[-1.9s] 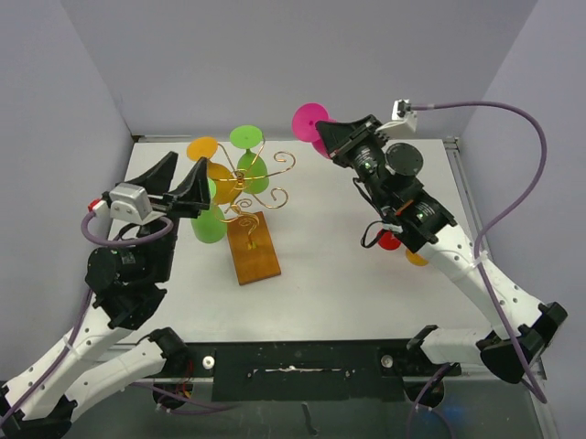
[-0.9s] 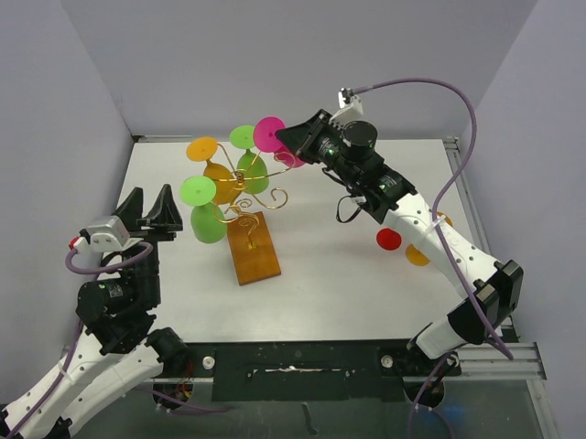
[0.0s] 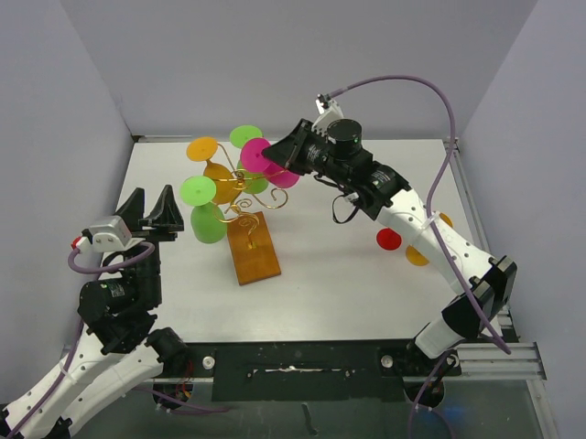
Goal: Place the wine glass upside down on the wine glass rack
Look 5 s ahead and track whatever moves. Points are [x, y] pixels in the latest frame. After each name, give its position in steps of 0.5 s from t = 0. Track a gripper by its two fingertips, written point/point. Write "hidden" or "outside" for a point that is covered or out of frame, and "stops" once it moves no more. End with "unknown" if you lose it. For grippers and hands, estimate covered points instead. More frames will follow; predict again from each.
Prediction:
pink wine glass: [271, 164] [279, 168] [286, 168] [293, 167] [297, 165] [301, 163] [299, 170] [285, 176] stops
robot's left gripper: [144, 186]/[167, 184] [145, 186]/[167, 184] [145, 186]/[168, 184] [146, 186]/[168, 183] [149, 186]/[171, 183] [154, 185]/[177, 183] [149, 186]/[172, 183] [150, 186]/[172, 183] [151, 185]/[174, 183] [158, 178]/[187, 181] [178, 188]/[206, 197]
robot's right gripper: [265, 151]/[265, 151] [273, 158]/[273, 158] [280, 155]/[280, 155] [286, 153]/[286, 153] [293, 151]/[293, 151] [294, 147]/[294, 147] [291, 142]/[293, 143] [285, 144]/[289, 145] [288, 133]/[305, 140] [365, 171]/[386, 177] [380, 207]/[398, 211]

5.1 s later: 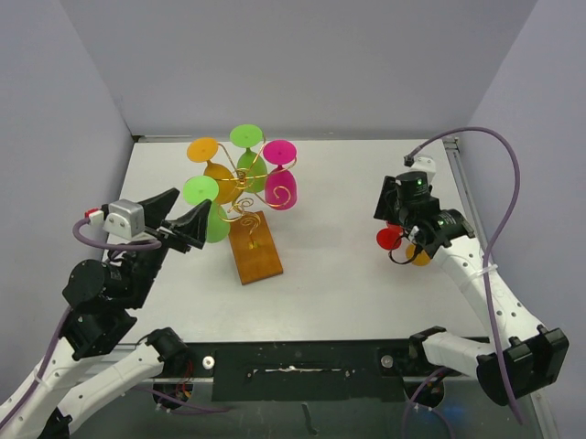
red wine glass: [396, 224] [396, 224] [394, 226] [378, 199] [361, 170] [344, 141] [323, 132] [323, 134] [322, 133] [312, 139] [300, 146]
robot's left gripper: [182, 188]/[209, 197] [201, 184]/[227, 196] [211, 184]/[235, 197] [244, 170]/[264, 183] [294, 155]/[307, 161] [312, 141]/[321, 141] [301, 132]/[306, 125] [288, 119]/[290, 115] [289, 120]/[290, 114] [291, 117]/[291, 115] [284, 114]/[284, 114]
robot's right gripper: [382, 207]/[399, 210] [384, 210]/[393, 211] [387, 210]/[387, 210] [399, 177]/[399, 177] [395, 157]/[395, 157] [363, 144]/[363, 144] [333, 152]/[333, 152] [334, 155]/[334, 155] [334, 155]/[334, 155] [330, 164]/[330, 164] [322, 180]/[330, 172]

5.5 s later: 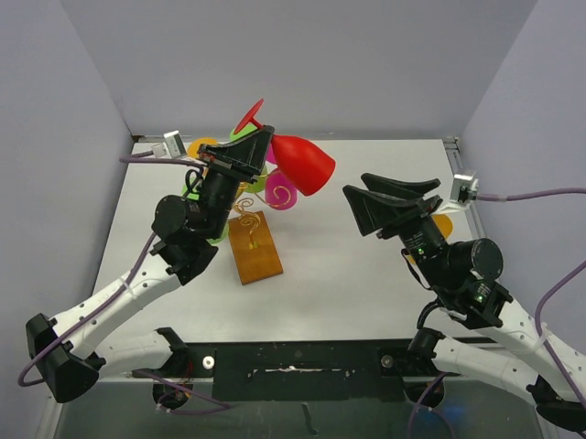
red wine glass: [288, 153] [296, 180] [286, 188] [289, 190] [296, 187] [305, 183] [314, 185] [315, 191] [295, 195] [284, 194] [278, 199]
robot's left gripper: [269, 126]/[269, 126] [291, 159]/[291, 159] [287, 180]/[287, 180] [293, 185]/[293, 185] [295, 181]/[299, 189] [285, 177]/[297, 197] [234, 171]/[251, 184] [169, 199]/[188, 201] [145, 206]/[164, 204] stops
robot's right gripper: [344, 183]/[359, 174] [317, 166]/[326, 152] [299, 168]/[309, 165] [300, 172]/[307, 171] [304, 175]/[304, 175] [314, 170]/[314, 170] [325, 169]/[325, 169] [315, 171]/[315, 171] [297, 173]/[297, 173] [285, 172]/[285, 172] [279, 178]/[279, 178]

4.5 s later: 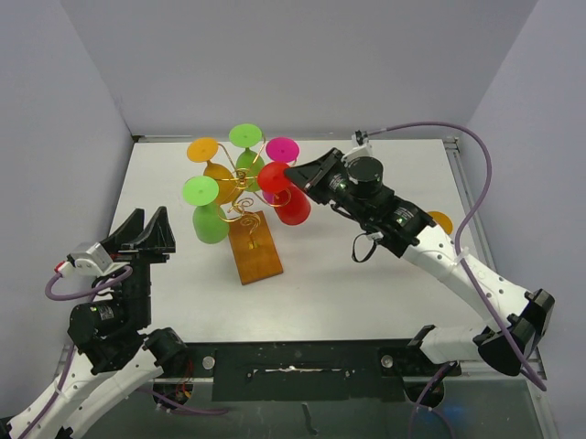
red wine glass: [285, 194] [278, 199] [277, 203] [282, 206] [291, 205] [293, 204] [284, 207] stops
robot's left gripper: [144, 207]/[162, 205] [144, 207]/[162, 205] [144, 207]/[162, 205] [147, 207]/[165, 205] [148, 207]/[166, 205] [148, 207]/[166, 205] [148, 207]/[166, 205] [149, 207]/[167, 205] [136, 202]/[156, 202] [151, 206]/[176, 211] [159, 202]/[183, 208]
robot's right gripper: [287, 172]/[287, 172] [279, 177]/[279, 177] [278, 181]/[278, 181] [284, 186]/[284, 186] [291, 186]/[291, 186] [292, 184]/[292, 184] [289, 180]/[294, 184] [298, 175]/[314, 186] [376, 182]/[401, 194] [419, 211]/[438, 220] [417, 227]/[425, 230]

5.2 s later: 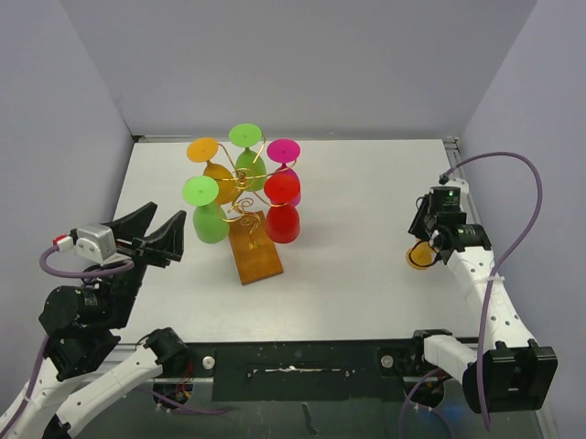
orange wine glass: [430, 238] [425, 234] [413, 185] [411, 131] [404, 145] [397, 159] [389, 162] [380, 165] [371, 166] [360, 167] [319, 186]
robot's left gripper: [159, 201]/[184, 208] [176, 195]/[198, 204] [214, 179]/[232, 189] [237, 147]/[248, 152] [315, 144]/[322, 143] [359, 148]/[369, 147] [366, 142]/[371, 139] [359, 142]/[361, 141] [347, 139]/[348, 139] [340, 139]/[340, 139] [305, 161]/[306, 161]
robot's right gripper: [417, 227]/[423, 229] [420, 224]/[420, 224] [414, 176]/[414, 176] [419, 140]/[419, 140] [414, 163]/[414, 163] [420, 179]/[420, 179] [417, 184]/[417, 184] [404, 190]/[404, 190] [389, 195]/[389, 195] [383, 210]/[388, 192] [390, 204]/[405, 184]

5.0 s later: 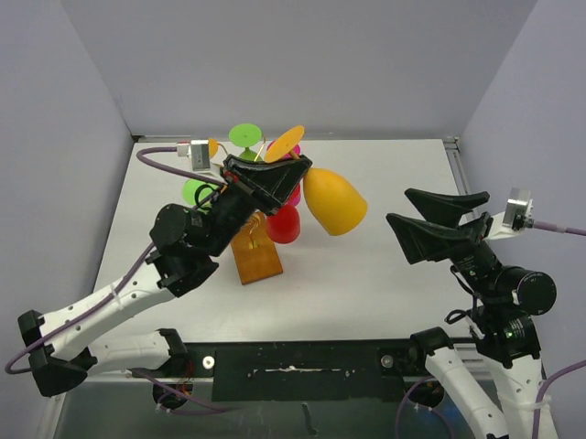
orange wine glass: [322, 185] [286, 206] [249, 227] [227, 241] [229, 242] [230, 243] [237, 241] [246, 237] [256, 224] [247, 216] [239, 213]
robot's left gripper: [308, 158]/[308, 158] [275, 205]/[275, 205] [237, 226]/[237, 226] [232, 225]/[233, 226] [235, 227]/[235, 227] [237, 229]/[237, 229] [232, 230]/[239, 235] [208, 231]/[225, 242] [183, 227]/[201, 234] [177, 227]/[196, 233] [176, 227]/[195, 232]
robot's right gripper: [390, 207]/[405, 188] [360, 168]/[372, 161] [266, 195]/[278, 187] [232, 224]/[245, 214] [237, 219]/[244, 217] [238, 221]/[239, 221] [239, 224]/[240, 224] [246, 224]/[247, 224] [261, 202]/[261, 202] [251, 193]/[251, 194] [238, 191]/[238, 192]

